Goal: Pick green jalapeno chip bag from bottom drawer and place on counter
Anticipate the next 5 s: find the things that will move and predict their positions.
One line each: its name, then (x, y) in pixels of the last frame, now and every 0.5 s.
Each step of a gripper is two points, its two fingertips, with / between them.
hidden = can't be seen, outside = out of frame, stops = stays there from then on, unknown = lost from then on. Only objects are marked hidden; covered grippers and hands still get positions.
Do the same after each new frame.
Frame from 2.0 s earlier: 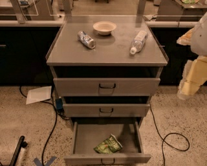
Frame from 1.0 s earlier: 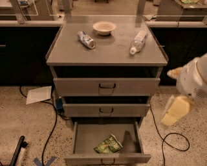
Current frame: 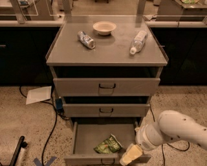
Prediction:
robot gripper with yellow fingers: (123, 162)/(135, 130) (119, 160)/(133, 129) (116, 157)/(132, 129) (114, 153)/(131, 129) (114, 149)/(130, 129) (109, 145)/(125, 129) (107, 144)/(124, 129) (106, 144)/(123, 131) (103, 143)/(121, 131) (104, 145)/(120, 134) (105, 148)/(119, 137)

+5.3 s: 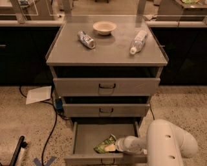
green jalapeno chip bag: (109, 146) (108, 145) (108, 145) (109, 144) (109, 144) (110, 143) (113, 137) (115, 132) (114, 134) (113, 132) (112, 131)
robot gripper with yellow fingers: (105, 149)/(119, 139) (108, 147)/(117, 140) (110, 146)/(116, 141) (111, 144)/(114, 142) (112, 144)/(114, 142) (113, 142)/(115, 140) (116, 136)/(118, 134) (118, 128)/(120, 126) (118, 130)/(120, 127) (117, 128)/(120, 125) (116, 127)/(120, 124)

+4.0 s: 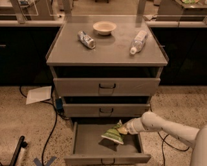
green jalapeno chip bag: (114, 134) (113, 132) (112, 131) (110, 133) (108, 134) (107, 134) (103, 129) (94, 112) (87, 90) (89, 83) (90, 76)
robot gripper with yellow fingers: (118, 130)/(120, 127) (117, 128)/(120, 125) (116, 127)/(120, 124) (115, 128)/(119, 124) (113, 130)/(117, 124) (113, 129)/(117, 124) (108, 125)/(113, 119) (99, 109)/(103, 101) (93, 87)/(97, 77) (94, 80)/(99, 71) (96, 74)/(101, 65)

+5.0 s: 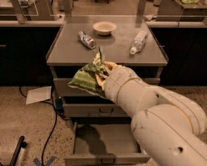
green jalapeno chip bag: (90, 76) (99, 60) (108, 45) (113, 32) (109, 28) (104, 23) (104, 24) (105, 28) (105, 32) (105, 35) (105, 35)
robot gripper with yellow fingers: (96, 74)/(101, 65) (105, 58)/(109, 48) (113, 41)/(118, 31) (117, 28)/(121, 19) (112, 23)/(116, 14) (108, 17)/(110, 10) (107, 19)/(109, 11) (107, 24)/(110, 16) (108, 29)/(110, 21) (108, 32)/(111, 24) (108, 33)/(111, 25)

